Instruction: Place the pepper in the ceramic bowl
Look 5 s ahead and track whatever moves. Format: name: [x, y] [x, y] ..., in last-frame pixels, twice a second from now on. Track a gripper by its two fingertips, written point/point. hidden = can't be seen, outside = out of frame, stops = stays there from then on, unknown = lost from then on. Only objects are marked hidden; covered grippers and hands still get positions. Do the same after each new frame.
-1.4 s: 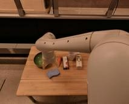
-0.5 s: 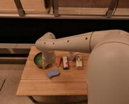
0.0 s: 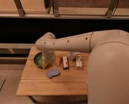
robot's right gripper: [44, 68]/[56, 67] [44, 68]/[56, 67] [45, 68]/[57, 67] [48, 66]/[60, 65] [51, 61]/[63, 60] [56, 53]/[67, 51] [58, 54]/[68, 52] [57, 57]/[67, 55] [51, 61]/[61, 57] [59, 58]/[68, 55] [58, 58]/[68, 55]

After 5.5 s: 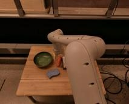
robot's right gripper: [54, 61]/[64, 57] [57, 63]/[66, 60] [54, 62]/[62, 58] [53, 63]/[62, 59] [53, 64]/[61, 59] [51, 64]/[59, 60] [53, 65]/[61, 61] [55, 65]/[61, 62] [58, 63]/[59, 62] [57, 55]/[57, 55] [44, 51]/[45, 51]

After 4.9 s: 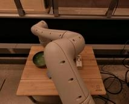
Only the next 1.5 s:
robot's right gripper: [48, 50]/[49, 50] [39, 56]/[40, 55] [37, 58]/[42, 54] [34, 60]/[44, 51]

